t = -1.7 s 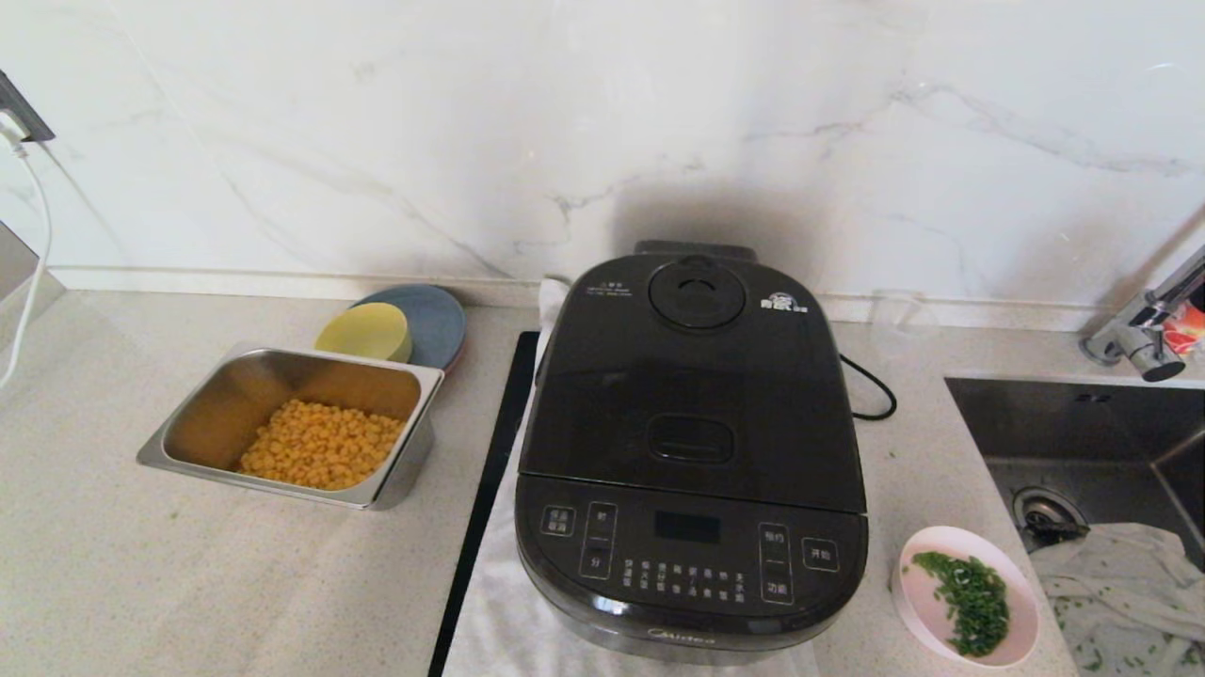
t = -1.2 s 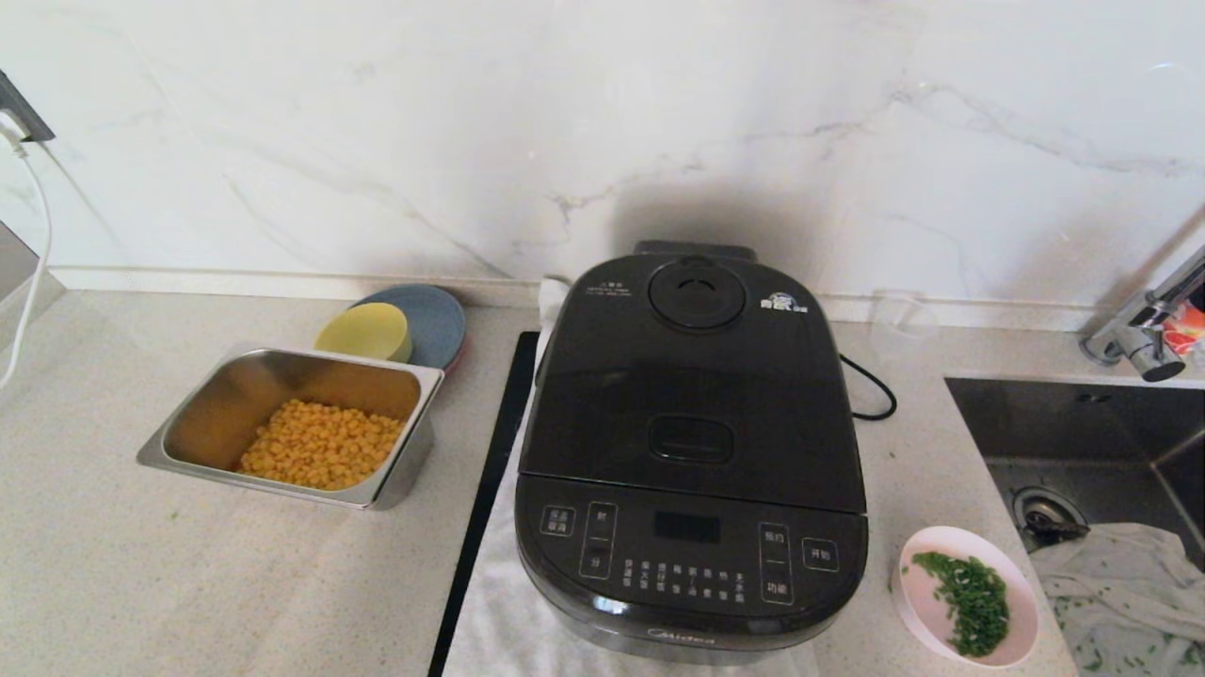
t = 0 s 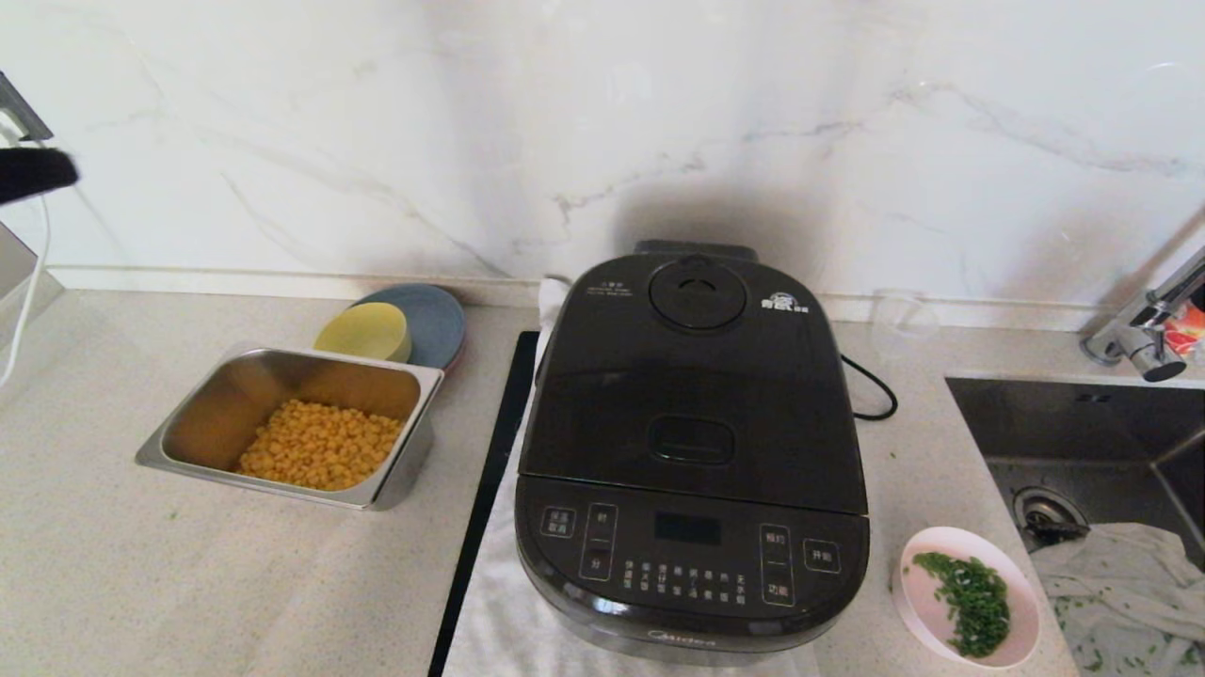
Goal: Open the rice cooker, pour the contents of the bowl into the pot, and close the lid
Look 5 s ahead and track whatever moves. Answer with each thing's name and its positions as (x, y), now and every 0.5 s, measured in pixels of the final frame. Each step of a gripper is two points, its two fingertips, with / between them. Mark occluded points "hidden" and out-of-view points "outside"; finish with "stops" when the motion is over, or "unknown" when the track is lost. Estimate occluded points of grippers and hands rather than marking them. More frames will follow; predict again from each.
rice cooker lid: (691, 382) (691, 382) (691, 382) (691, 382) (691, 382) (691, 382) (691, 382) (692, 380) (697, 369) (714, 318) (736, 145)
left gripper: (77, 173)/(72, 162) (356, 249)/(351, 239) (607, 324)/(601, 317) (656, 396)/(652, 388) (680, 436)/(676, 429) (686, 450)/(683, 443) (686, 453)/(683, 446) (685, 444)/(681, 437) (677, 415)/(673, 407) (625, 296)/(619, 287) (461, 177)/(456, 164)

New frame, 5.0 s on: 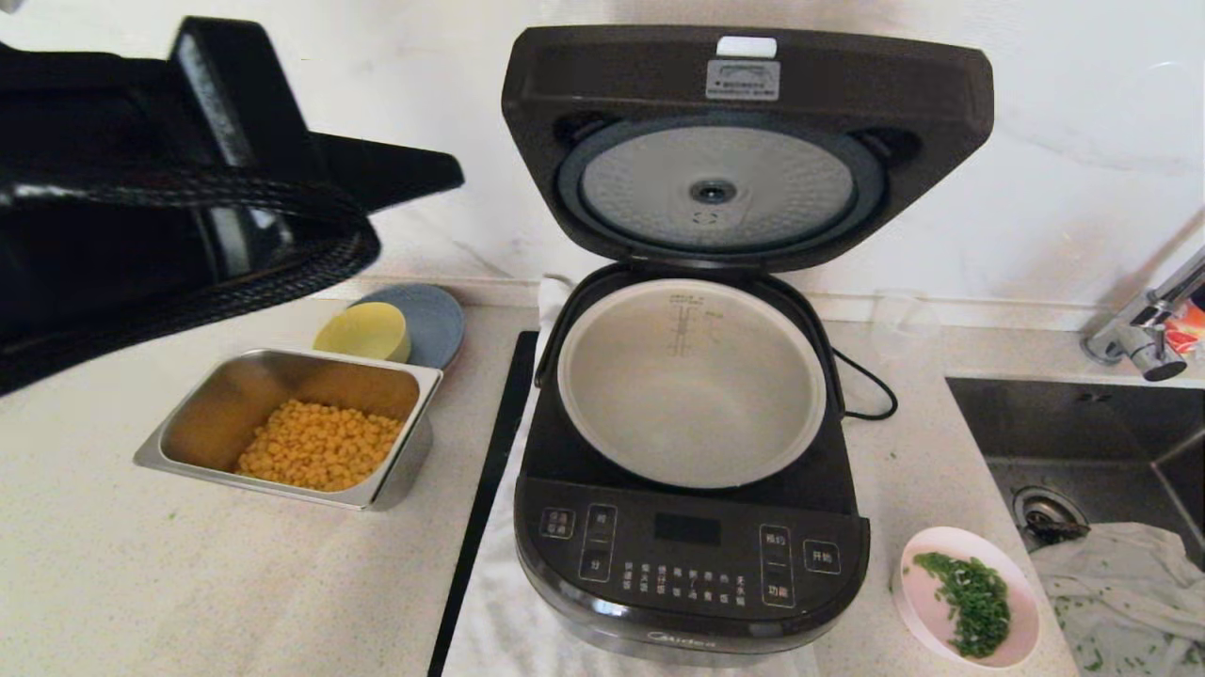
rice cooker lid: (736, 145) (736, 148) (736, 150) (736, 150) (736, 150) (736, 149) (738, 134) (739, 113) (735, 96) stops
left gripper: (461, 177)/(456, 164) (430, 350)/(424, 336) (464, 438)/(458, 424) (615, 319)/(610, 309) (674, 230)/(669, 222) (717, 196)/(713, 188) (733, 177)/(730, 169) (731, 156)/(727, 149) (718, 145)/(714, 137) (714, 127)/(711, 119) (572, 172)/(565, 160)

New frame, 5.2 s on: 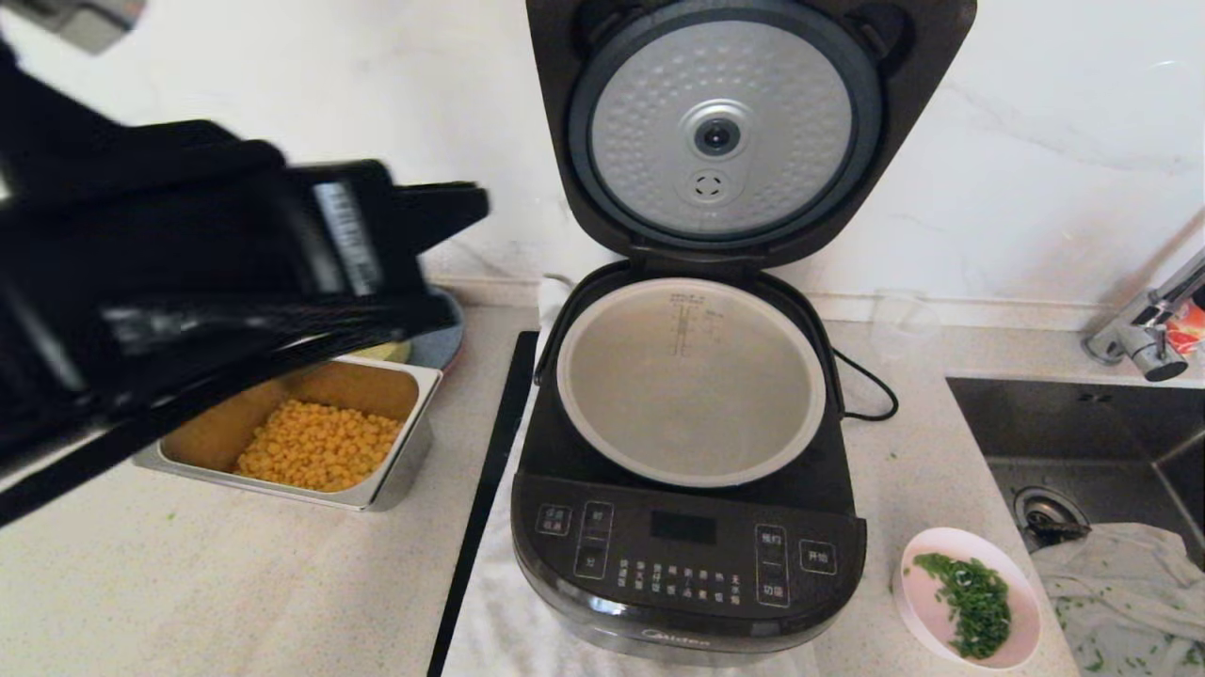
right gripper: outside outside outside outside outside outside outside outside (1131, 269)/(1137, 261) (1115, 296)/(1121, 290) (1105, 315)/(1111, 309)

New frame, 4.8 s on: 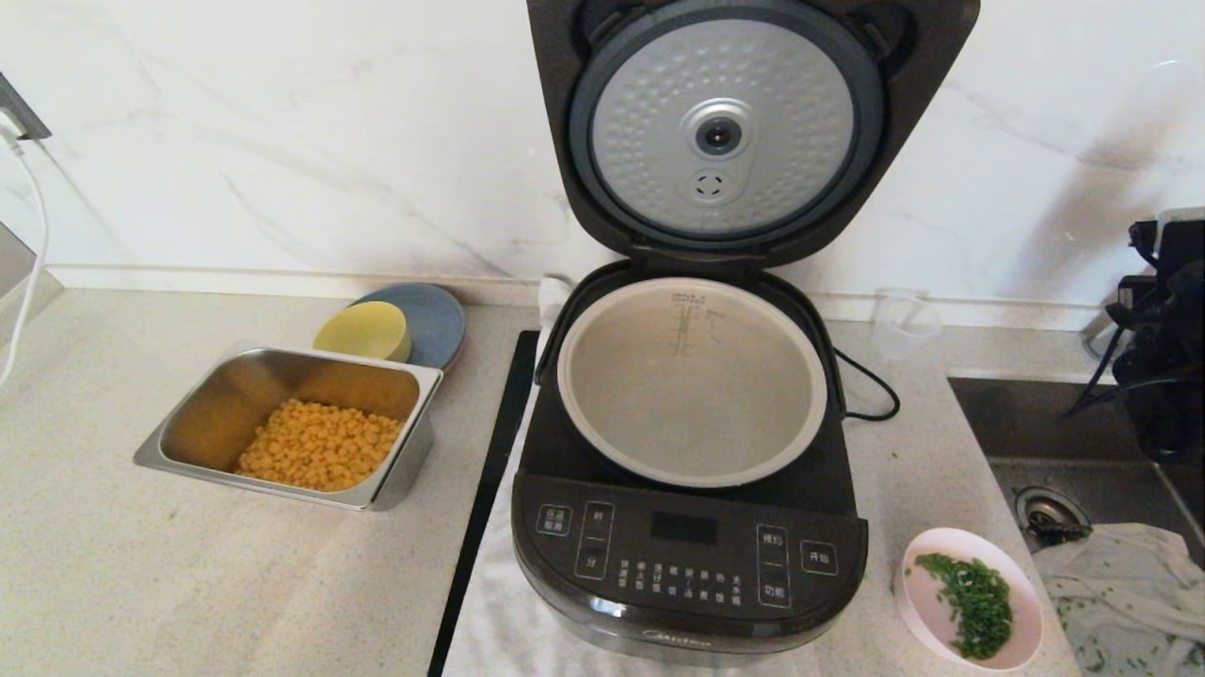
right gripper: (1105, 312)/(1111, 307) (1105, 318)/(1111, 312) (1105, 325)/(1111, 317) (1092, 324)/(1097, 317) (1095, 308)/(1101, 301) (1085, 316)/(1091, 308) (1075, 324)/(1081, 317) (1071, 329)/(1077, 322) (1076, 330)/(1081, 323) (1080, 324)/(1086, 316) (1088, 324)/(1094, 316)

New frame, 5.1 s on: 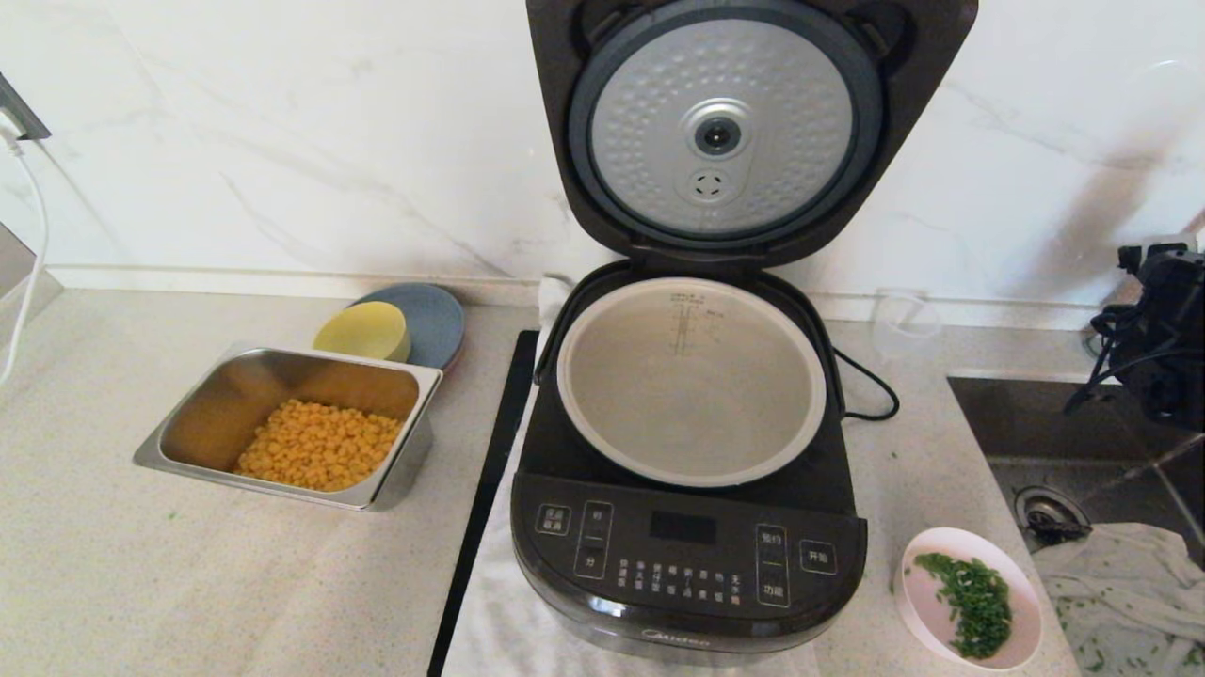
right gripper: (1090, 325)/(1096, 318) (1088, 347)/(1094, 339) (1090, 357)/(1096, 350) (1074, 383)/(1080, 374) (1058, 408)/(1064, 399) (1072, 571)/(1076, 561) (1017, 591)/(1019, 582) (989, 575)/(991, 566) (977, 575)/(974, 563) (980, 597)/(969, 586) (994, 607)/(983, 596)

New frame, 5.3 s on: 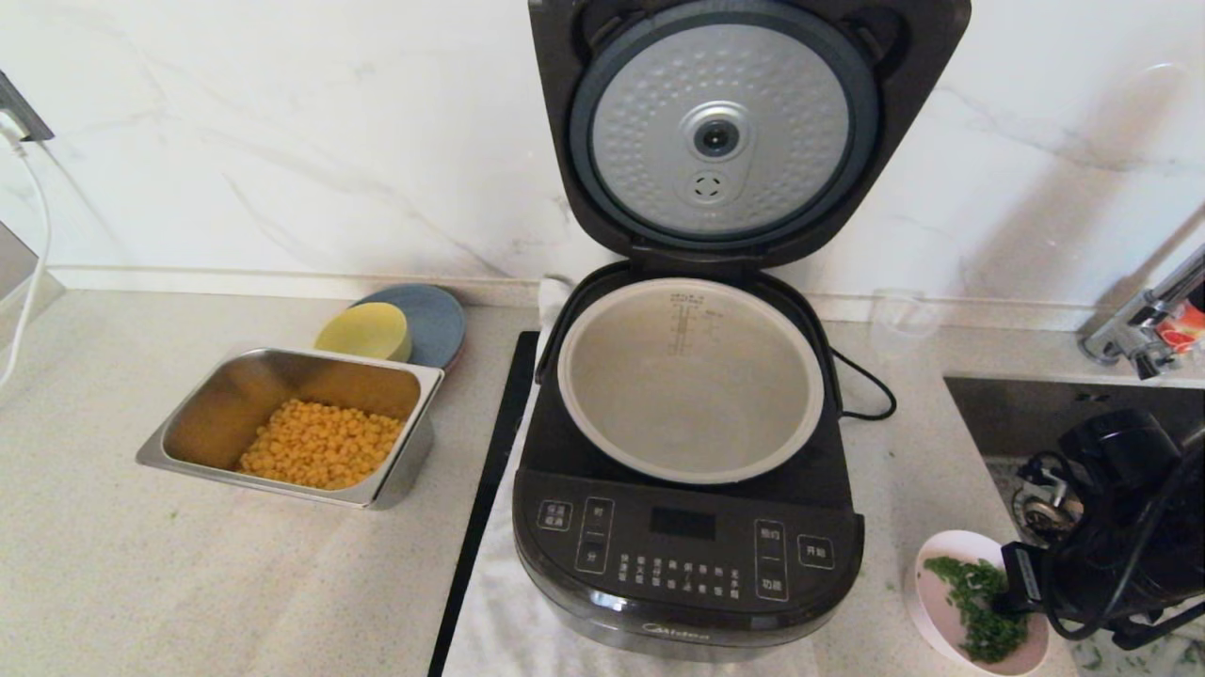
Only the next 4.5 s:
pink bowl of chopped greens: (979, 606) (977, 570) (1041, 504) (1154, 468) hidden hidden (1202, 488) (1196, 483) (1134, 462) (1041, 425)
right gripper: (1002, 613)/(990, 602) (1011, 594)/(999, 582) (1075, 540)/(1064, 528) (1198, 510)/(1186, 498) outside outside outside outside outside (1086, 461)/(1075, 449)

